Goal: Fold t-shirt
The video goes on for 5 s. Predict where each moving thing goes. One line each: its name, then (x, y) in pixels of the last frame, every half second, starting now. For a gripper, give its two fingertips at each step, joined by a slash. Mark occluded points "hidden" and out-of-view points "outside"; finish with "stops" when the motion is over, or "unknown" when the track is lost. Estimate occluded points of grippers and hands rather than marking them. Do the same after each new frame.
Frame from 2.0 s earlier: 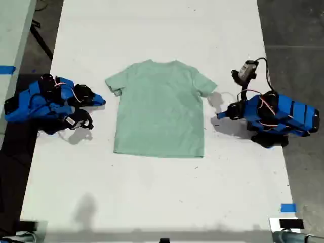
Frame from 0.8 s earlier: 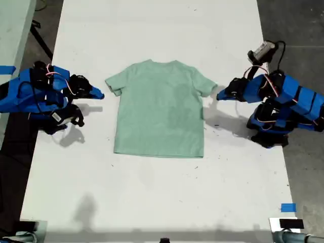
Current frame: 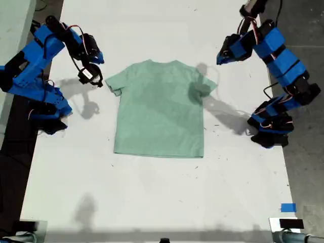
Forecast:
robot's left gripper: (101, 63)/(101, 63) (101, 61)/(112, 59) (109, 68)/(119, 66) (110, 69)/(121, 67) (110, 69)/(121, 68) (110, 69)/(121, 68) (111, 70)/(121, 69) (110, 72)/(121, 71) (115, 78)/(126, 77) (121, 80)/(128, 80) (123, 71)/(123, 70)
robot's right gripper: (221, 62)/(220, 61) (225, 67)/(213, 64) (220, 80)/(208, 79) (217, 83)/(215, 83) (206, 68)/(206, 68) (183, 76)/(183, 76) (176, 74)/(169, 71) (190, 58)/(181, 55) (195, 70)/(186, 68) (204, 72)/(196, 70) (213, 77)/(207, 74)

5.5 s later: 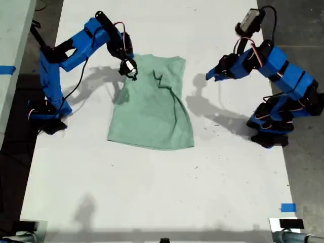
robot's left gripper: (131, 62)/(131, 62) (155, 64)/(162, 64) (144, 60)/(153, 61) (123, 96)/(131, 100) (121, 105)/(129, 109) (120, 106)/(128, 109) (120, 106)/(128, 109) (120, 106)/(128, 110) (118, 107)/(126, 110) (112, 116)/(121, 118) (115, 118)/(117, 119)
robot's right gripper: (215, 79)/(210, 77) (215, 85)/(210, 83) (215, 91)/(210, 89) (205, 110)/(194, 109) (198, 121)/(187, 122) (197, 121)/(196, 122) (181, 122)/(180, 122) (169, 125)/(168, 125) (169, 115)/(154, 115) (175, 109)/(162, 108) (176, 109)/(165, 109)

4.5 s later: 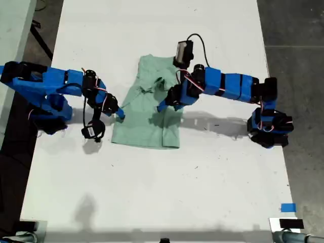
mint green t-shirt: (151, 104) (148, 103) (144, 103) (147, 103) (151, 104) stops
robot's left gripper: (112, 116)/(121, 118) (115, 118)/(117, 119) (109, 107)/(110, 107) (123, 114)/(124, 114) (137, 122)/(147, 126) (117, 96)/(128, 99) (96, 121)/(105, 126) (102, 125)/(111, 131) (111, 123)/(120, 128) (115, 129)/(124, 134) (118, 134)/(120, 135)
robot's right gripper: (175, 109)/(162, 108) (176, 109)/(165, 109) (179, 110)/(168, 110) (178, 110)/(168, 110) (180, 112)/(170, 113) (187, 116)/(177, 116) (189, 136)/(179, 136) (181, 143)/(167, 142) (173, 140)/(160, 139) (170, 141)/(157, 141) (166, 142)/(158, 142)

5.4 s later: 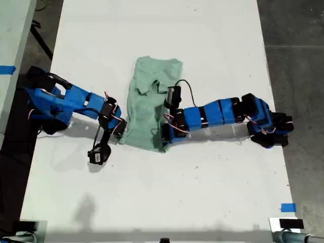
mint green t-shirt: (151, 104) (153, 116) (155, 115) (157, 106) (159, 96) (159, 92) stops
robot's left gripper: (118, 134)/(118, 135) (125, 155)/(126, 155) (134, 123)/(134, 123) (137, 86)/(138, 87) (141, 73)/(146, 74) (125, 46)/(137, 46) (104, 65)/(104, 65) (102, 99)/(102, 99) (104, 105)/(104, 105) stops
robot's right gripper: (168, 143)/(167, 143) (172, 158)/(171, 158) (164, 127)/(164, 127) (167, 95)/(167, 95) (175, 78)/(173, 78) (195, 62)/(185, 58) (225, 84)/(224, 84) (213, 102)/(213, 102) (161, 82)/(161, 82) (157, 80)/(157, 80) (172, 64)/(171, 64)

